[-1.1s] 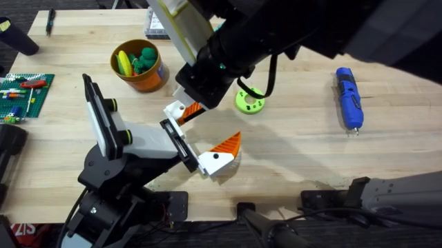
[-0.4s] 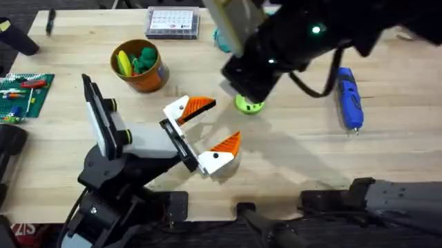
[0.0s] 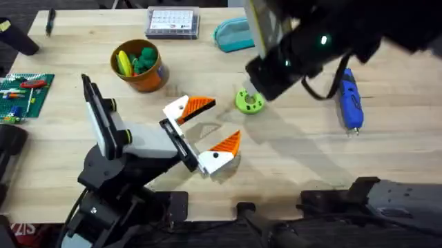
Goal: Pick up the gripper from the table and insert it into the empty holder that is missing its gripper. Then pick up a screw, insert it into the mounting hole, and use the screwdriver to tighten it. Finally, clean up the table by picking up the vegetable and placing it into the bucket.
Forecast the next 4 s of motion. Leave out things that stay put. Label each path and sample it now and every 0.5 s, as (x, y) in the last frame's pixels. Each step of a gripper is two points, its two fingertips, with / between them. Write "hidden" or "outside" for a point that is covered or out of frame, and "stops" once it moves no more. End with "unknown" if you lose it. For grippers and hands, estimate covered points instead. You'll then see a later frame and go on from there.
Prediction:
robot's right gripper: (252, 84)/(252, 84) (235, 114)/(261, 97) (234, 121)/(256, 107) (233, 114)/(250, 103) (235, 112)/(252, 101) (239, 111)/(250, 104) (243, 108)/(249, 104) (245, 107)/(249, 105) (247, 106)/(247, 106)

